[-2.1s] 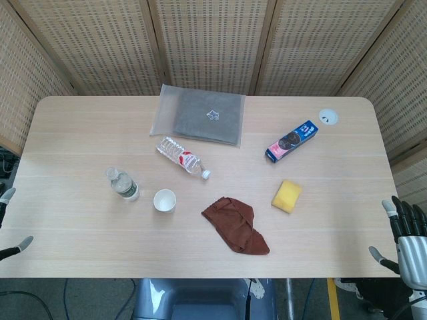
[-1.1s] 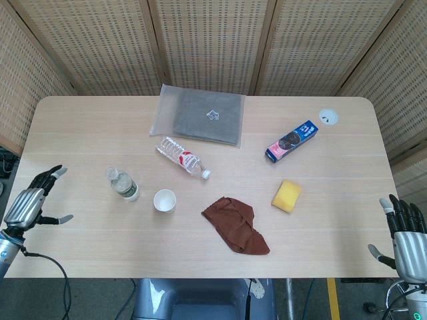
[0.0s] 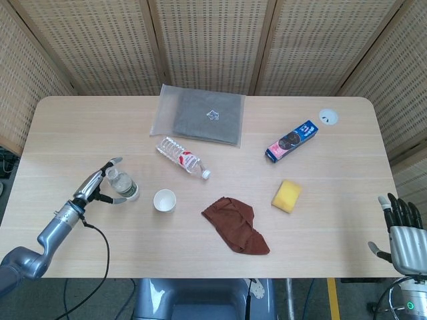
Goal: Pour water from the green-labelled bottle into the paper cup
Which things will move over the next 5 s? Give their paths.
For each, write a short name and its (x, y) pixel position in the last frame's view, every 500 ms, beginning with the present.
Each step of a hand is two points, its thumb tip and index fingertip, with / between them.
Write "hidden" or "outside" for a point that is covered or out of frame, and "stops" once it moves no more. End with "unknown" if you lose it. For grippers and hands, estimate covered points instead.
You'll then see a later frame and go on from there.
green-labelled water bottle: (123, 185) (127, 187) (127, 185) (123, 180) (113, 176) (101, 177) (101, 181) (110, 183) (118, 185) (123, 185) (124, 185)
left robot hand: (126, 199)/(122, 158) (138, 200)/(132, 159) (137, 197)/(136, 168) (133, 192)/(136, 175) (122, 188)/(125, 170) (111, 189)/(111, 168) (110, 192)/(113, 170) (115, 194)/(121, 172) (119, 194)/(127, 174) (122, 194)/(131, 174) (121, 193)/(131, 173)

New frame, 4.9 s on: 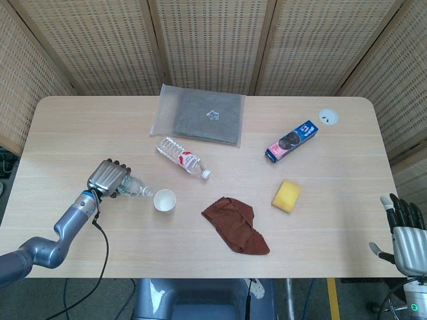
green-labelled water bottle: (123, 185) (124, 186) (124, 187) (122, 185) (123, 182) (123, 180) (121, 179) (121, 178) (122, 172) (122, 173) (124, 177)
left robot hand: (121, 193)/(130, 173) (122, 193)/(133, 174) (122, 195)/(133, 175) (121, 193)/(131, 172) (121, 191)/(131, 169) (121, 189)/(133, 167) (121, 189)/(130, 166) (123, 190)/(128, 167) (131, 184)/(129, 163) (134, 186)/(132, 167) (135, 190)/(134, 171)

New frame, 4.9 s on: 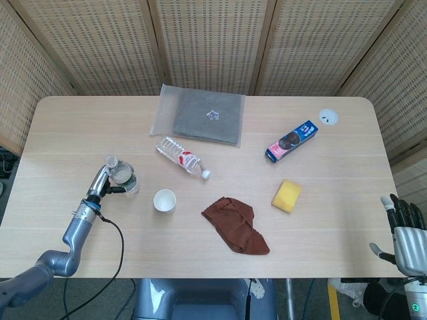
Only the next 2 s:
left robot hand: (135, 189)/(134, 171) (135, 191)/(135, 172) (131, 192)/(125, 155) (105, 194)/(99, 151) (64, 203)/(52, 156)

